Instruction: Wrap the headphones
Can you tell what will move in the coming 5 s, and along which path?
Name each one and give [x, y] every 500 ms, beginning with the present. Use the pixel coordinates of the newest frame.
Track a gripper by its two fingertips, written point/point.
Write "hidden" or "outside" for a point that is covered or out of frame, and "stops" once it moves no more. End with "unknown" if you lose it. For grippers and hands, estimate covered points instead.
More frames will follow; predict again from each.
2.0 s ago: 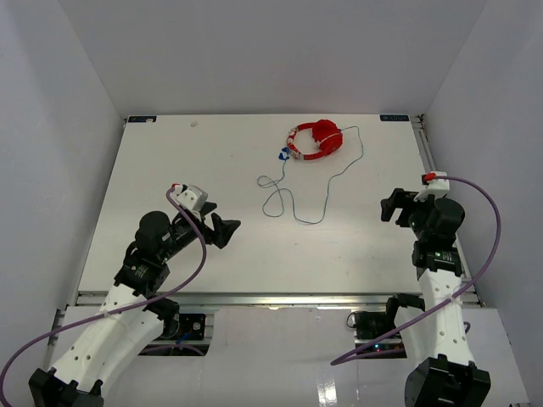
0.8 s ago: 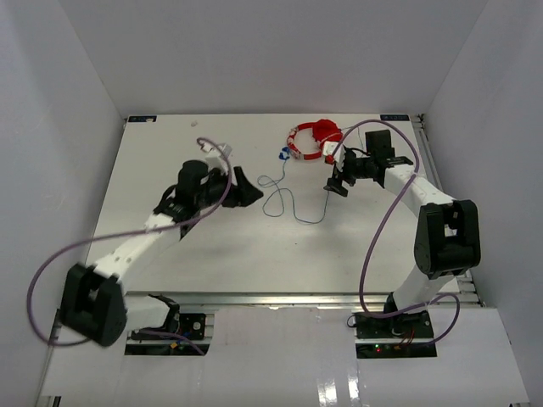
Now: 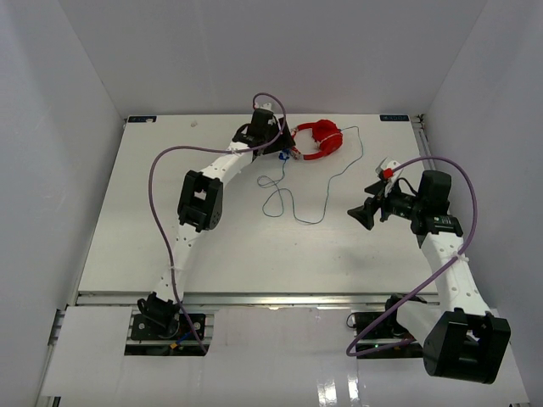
red headphones: [316, 139] [316, 139] [312, 158] [307, 172] [306, 175] [306, 175] [302, 177] [298, 180] stops
blue headphone cable: [307, 184] [307, 184] [304, 188] [298, 195] [297, 196] [297, 196] [296, 196] [293, 198] stops
robot's left gripper: [278, 148]/[295, 144] [285, 146]/[298, 147] [282, 155]/[288, 155] [268, 164]/[286, 168] [282, 150]/[298, 158] [280, 163]/[286, 166] [267, 173]/[275, 178] [261, 184]/[274, 190] [260, 196]/[276, 196] [269, 207]/[281, 204] [270, 207]/[276, 205]

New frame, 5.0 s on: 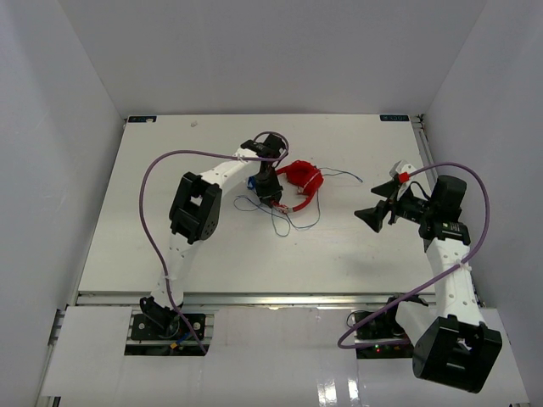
robot's left gripper: [270, 207]/[276, 205] [268, 199]/[271, 198] [270, 194]/[273, 193] [271, 193]/[274, 193] [270, 193]/[272, 193] [267, 191]/[269, 191] [268, 190]/[270, 190] [266, 190]/[268, 190] [264, 188]/[273, 188] stops

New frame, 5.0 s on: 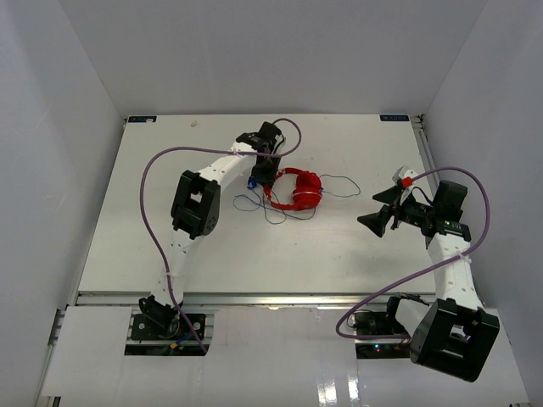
red headphones: [297, 188] [298, 185] [292, 169] [273, 158] [278, 146] [281, 107] [275, 91] [256, 86] [270, 180] [284, 211] [303, 231]
blue headphone cable: [291, 200] [292, 201] [284, 202] [284, 202] [285, 200] [282, 192] [280, 186] [277, 185] [284, 200] [287, 205] [294, 195]
robot's left gripper: [265, 186]/[271, 187] [267, 187]/[267, 187] [257, 163]/[257, 163] [234, 157]/[234, 157] [241, 153]/[241, 153] [240, 108]/[240, 108] [237, 104]/[237, 104] [223, 109]/[223, 109] [232, 170]/[232, 170] [261, 192]/[261, 192] [285, 207]/[285, 207]
robot's right gripper: [358, 217]/[372, 197] [359, 216]/[373, 197] [357, 219]/[370, 195] [321, 212]/[328, 183] [303, 208]/[307, 178] [298, 210]/[298, 184] [298, 211]/[298, 191] [295, 200]/[295, 200] [343, 159]/[343, 159] [321, 162]/[321, 162] [318, 142]/[319, 141]

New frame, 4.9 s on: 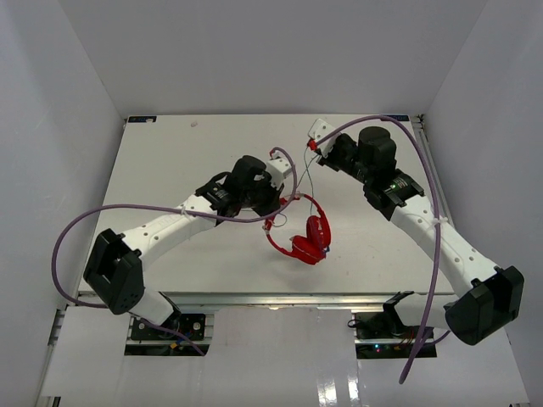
red headphones: [300, 231] [319, 230] [319, 222] [328, 198] [336, 179] [339, 165] [341, 146] [330, 118] [281, 108] [259, 124] [273, 169]
blue headphone cable: [293, 195] [303, 198] [303, 202] [299, 198] [295, 194] [292, 190] [290, 184] [285, 180] [270, 179] [266, 176] [271, 187]
robot's left gripper: [280, 206]/[280, 206] [296, 205]/[296, 205] [293, 199]/[293, 199] [301, 182]/[301, 182] [307, 167]/[307, 167] [309, 154]/[309, 154] [310, 137]/[310, 137] [302, 120]/[302, 120] [236, 116]/[236, 116] [211, 127]/[211, 127] [235, 159]/[235, 159]
robot's right gripper: [317, 141]/[317, 141] [336, 149]/[337, 149] [333, 164]/[333, 164] [315, 180]/[315, 179] [306, 184]/[310, 172] [302, 190]/[304, 173] [295, 196]/[296, 179] [290, 211]/[290, 209] [292, 209]/[292, 208] [296, 188]/[296, 187] [304, 152]/[304, 152]

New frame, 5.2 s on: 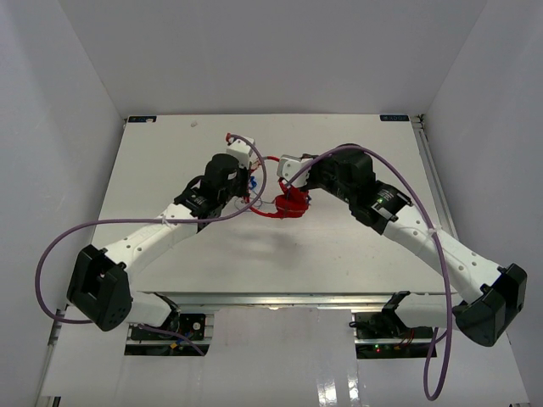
red headphones: [281, 189] [287, 215] [291, 219] [292, 220] [303, 188] [307, 174] [307, 172] [308, 168] [309, 157] [285, 130] [273, 149]
blue headphone cable: [274, 193] [280, 204] [285, 201] [289, 199] [286, 195] [284, 192] [284, 192] [285, 189] [286, 182] [275, 173] [272, 182]
robot's left gripper: [246, 176]/[246, 176] [260, 195]/[260, 195] [265, 199]/[265, 199] [267, 199]/[267, 199] [274, 166]/[274, 166] [276, 160]/[276, 160] [275, 159]/[275, 159] [275, 160]/[275, 160] [275, 144]/[275, 144] [238, 119]/[238, 119] [232, 160]/[232, 160]
robot's right gripper: [302, 156]/[302, 156] [308, 156]/[308, 155] [324, 154]/[325, 154] [324, 163]/[324, 162] [302, 183]/[304, 175] [292, 184]/[298, 161] [309, 180]/[324, 157] [288, 228]/[287, 199] [273, 214]/[275, 206] [281, 210]/[281, 210] [293, 181]/[293, 181]

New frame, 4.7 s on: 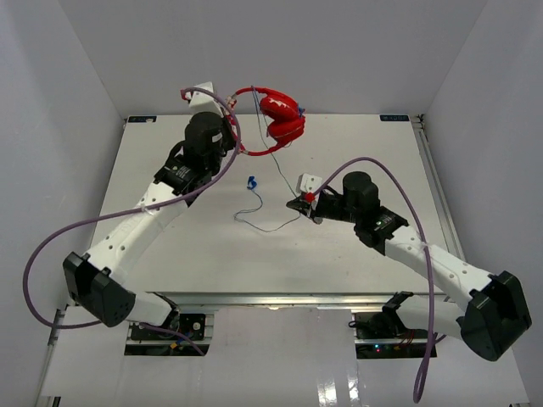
red headphones: [271, 120] [274, 174] [279, 216] [287, 212] [303, 174] [316, 153] [316, 124] [316, 116] [314, 116] [284, 107] [254, 125]
blue headphone cable: [268, 172] [276, 191] [284, 204] [286, 204] [293, 180] [300, 165] [299, 142] [299, 136] [298, 135] [283, 133] [266, 150]
robot's left gripper: [229, 125]/[229, 125] [239, 171]/[239, 171] [252, 194]/[252, 194] [261, 188]/[261, 188] [276, 151]/[276, 151] [286, 137]/[286, 137] [281, 108]/[281, 108] [281, 107]/[281, 107] [281, 109]/[281, 109] [234, 106]/[234, 106] [218, 139]/[218, 139]
robot's right gripper: [286, 204]/[286, 203] [304, 167]/[304, 166] [310, 159]/[311, 157] [307, 184]/[308, 183] [289, 190]/[289, 188] [280, 192]/[280, 186] [279, 201]/[279, 195] [283, 214]/[282, 197] [279, 203]/[280, 197] [291, 204]/[291, 204] [296, 182]/[296, 181]

